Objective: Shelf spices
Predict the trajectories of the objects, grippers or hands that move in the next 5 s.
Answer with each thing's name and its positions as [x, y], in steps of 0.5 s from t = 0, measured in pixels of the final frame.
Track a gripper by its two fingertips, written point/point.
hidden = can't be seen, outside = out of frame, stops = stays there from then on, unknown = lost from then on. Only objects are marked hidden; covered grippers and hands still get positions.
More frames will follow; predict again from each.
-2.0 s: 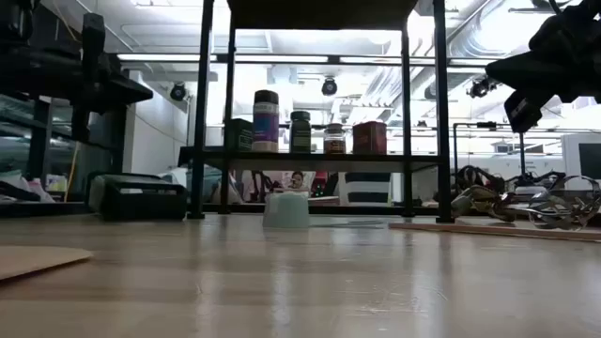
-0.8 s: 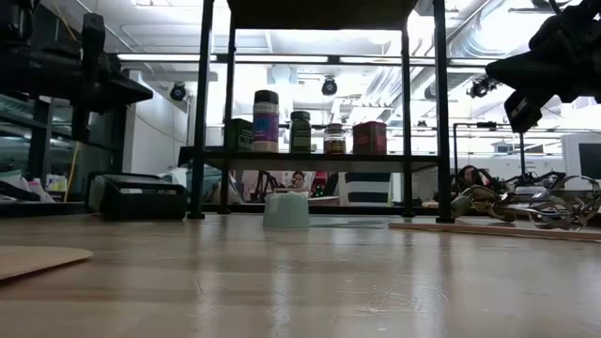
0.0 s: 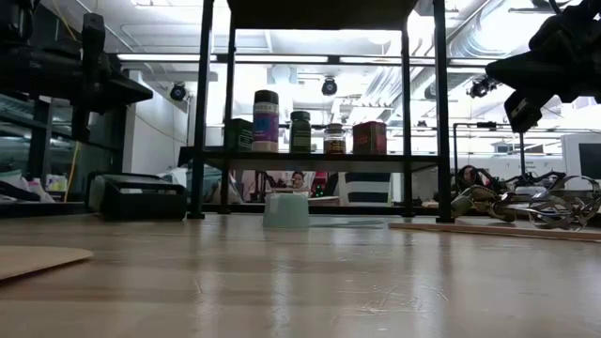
left gripper: [152, 92]/[152, 96] [152, 92]/[152, 96] [152, 92]/[152, 96] [152, 92]/[152, 96] [150, 93]/[149, 97] [148, 87]/[130, 105] [189, 49]/[177, 51] [222, 57]/[213, 60] [224, 65]/[214, 66] [223, 59]/[211, 58] [224, 51]/[209, 51]
right gripper: [485, 68]/[486, 72] [485, 68]/[486, 72] outside outside outside outside [523, 40]/[527, 42] [502, 40]/[510, 40] [491, 19]/[504, 18] [472, 4]/[480, 6] [448, 14]/[455, 17]

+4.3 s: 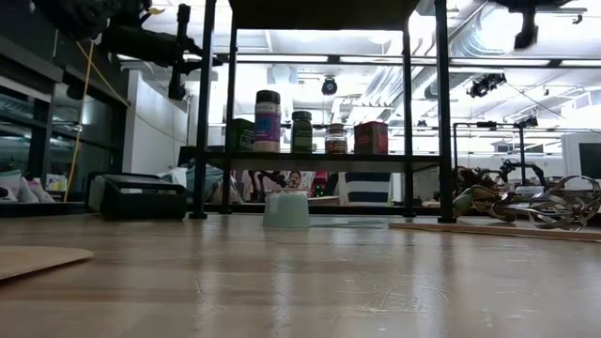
black shelf rack: [321, 101] [321, 101] [321, 100] [320, 100] [318, 92] [316, 84] [314, 77] [313, 71] [311, 65] stops
dark green spice tin: [240, 136] [240, 136] [239, 136] [239, 136] [230, 130] [221, 125] [214, 120] [208, 116] [202, 114] stops
purple-labelled garlic powder bottle: [268, 122] [266, 122] [264, 121] [262, 121] [255, 112] [249, 104] [242, 96] [235, 91] [228, 86] [225, 86] [221, 86]
green-lidded spice jar: [301, 133] [301, 133] [300, 133] [300, 132] [296, 126] [293, 120] [290, 115] [288, 110] [285, 107] stops
orange-labelled glass spice jar: [336, 140] [335, 140] [334, 139] [332, 139] [333, 133] [333, 127] [333, 121] [331, 117] [329, 113] [326, 112] [323, 112]
red paprika tin: [371, 139] [371, 139] [371, 138] [371, 138] [373, 132] [375, 126] [376, 121] [378, 117] [379, 113] stops
black rectangular box: [137, 196] [137, 196] [137, 196] [137, 196] [132, 197] [126, 197] stops
left gripper: [223, 62]/[211, 61] [223, 54]/[209, 54] [224, 47]/[208, 47] [225, 39]/[206, 40] [205, 25]/[187, 30] [185, 11]/[169, 19] [173, 2]/[158, 13] outside outside outside outside
right gripper: [481, 0]/[490, 1] [458, 10]/[465, 13] [434, 21]/[439, 24] [411, 31]/[414, 36] [426, 19]/[432, 25] [440, 7]/[450, 14] [449, 0]/[460, 8] outside outside outside outside

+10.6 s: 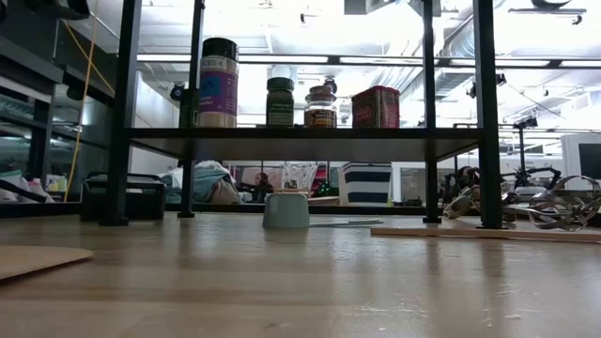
black shelf rack: [307, 62] [304, 65] [300, 67] [300, 76] [300, 80] [300, 80] [300, 80] [300, 80] [306, 80] [313, 80] [320, 81]
dark green spice tin: [197, 114] [197, 114] [196, 114] [204, 115] [208, 115] [208, 115] [208, 115] [208, 115] [216, 115] [224, 115] [232, 115]
purple-labelled garlic powder bottle: [218, 85] [222, 87] [226, 88] [245, 93] [254, 96] [254, 96] [254, 96] [254, 96] [264, 96] [273, 96] [282, 97]
green-lidded spice jar: [280, 106] [279, 108] [278, 110] [281, 114] [283, 116] [283, 116] [283, 116] [283, 116] [288, 116] [293, 116] [299, 116]
orange-labelled glass spice jar: [320, 111] [322, 113] [324, 116] [332, 123] [336, 126] [336, 126] [336, 126] [336, 126] [343, 126] [349, 127] [356, 128]
red paprika tin: [376, 111] [372, 114] [369, 118] [366, 125] [364, 129] [364, 129] [364, 129] [364, 129] [369, 129] [374, 130] [378, 131]
left gripper: outside outside [169, 6]/[167, 10] [179, 21]/[177, 25] outside outside outside [191, 59]/[174, 94] [209, 73]/[190, 102] [227, 87]/[207, 111] [245, 100]/[224, 119]
right gripper: outside outside [438, 29]/[441, 32] [419, 47]/[423, 49] [409, 30]/[414, 33] [409, 11]/[413, 15] [409, 7]/[413, 13] stops

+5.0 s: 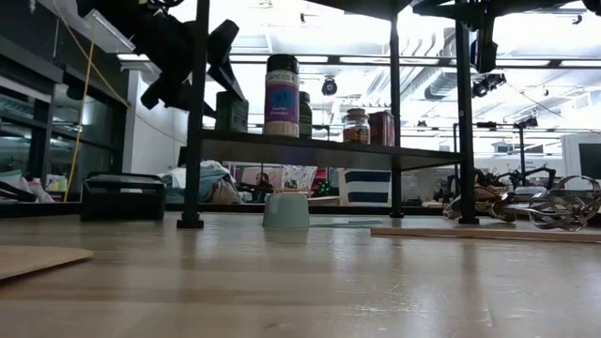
black shelf rack: [320, 81] [287, 71] [253, 60] [239, 56] [239, 56] [239, 56] [239, 56] [239, 56] [239, 56] [247, 58] [251, 64]
dark green spice tin: [232, 115] [185, 94] [139, 74] [100, 54] [80, 43] hidden hidden hidden hidden hidden hidden
purple-labelled garlic powder bottle: [282, 97] [225, 77] [169, 58] [146, 50] [146, 50] [146, 50] [146, 50] [146, 50] [146, 50] [178, 58] [174, 67]
green-lidded spice jar: [299, 116] [256, 104] [213, 92] [196, 87] [195, 87] [195, 87] [195, 87] [195, 87] [195, 87] [210, 90] [210, 95]
orange-labelled glass spice jar: [356, 128] [311, 113] [266, 99] [248, 93] [248, 93] [248, 93] [248, 93] [248, 93] [248, 93] [272, 100] [263, 104]
red paprika tin: [378, 131] [350, 120] [322, 109] [311, 105] [311, 105] [311, 105] [311, 105] [311, 105] [311, 105] [317, 113] [315, 115]
black rectangular box: [123, 197] [102, 197] [82, 197] [73, 197] stops
left gripper: [245, 100]/[224, 119] [200, 82]/[180, 101] [154, 64]/[136, 82] [112, 45]/[95, 64] [88, 33]/[71, 53] outside outside outside outside [117, 68]/[109, 94] [126, 66]/[115, 79]
right gripper: [409, 3]/[413, 11] [410, 2]/[414, 10] [410, 2]/[414, 10] [410, 2]/[414, 9] [410, 2]/[414, 9] [410, 2]/[414, 9] [410, 2]/[414, 9] [411, 0]/[414, 6] [424, 5]/[426, 14] [427, 30]/[430, 35] [425, 30]/[427, 34]

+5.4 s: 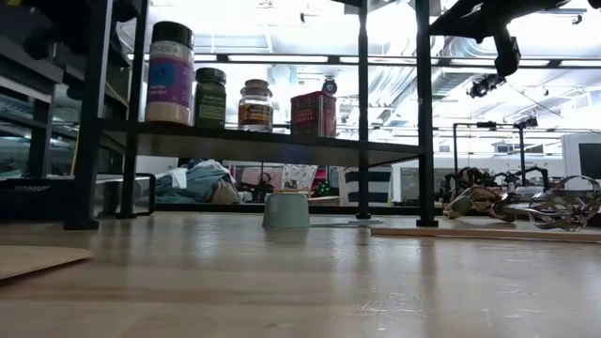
left gripper: [132, 64]/[120, 68] [126, 52]/[116, 55] [119, 39]/[113, 43] [130, 48]/[124, 53] [137, 54]/[131, 58] outside outside outside outside outside outside
right gripper: [423, 29]/[425, 33] [418, 22]/[422, 26] [414, 14]/[418, 19] [414, 14]/[418, 18] [392, 10]/[401, 18] [337, 3]/[360, 20] [259, 10]/[290, 39] [235, 43]/[268, 69] [241, 76]/[275, 91] [237, 102]/[270, 109] [235, 118]/[267, 120]

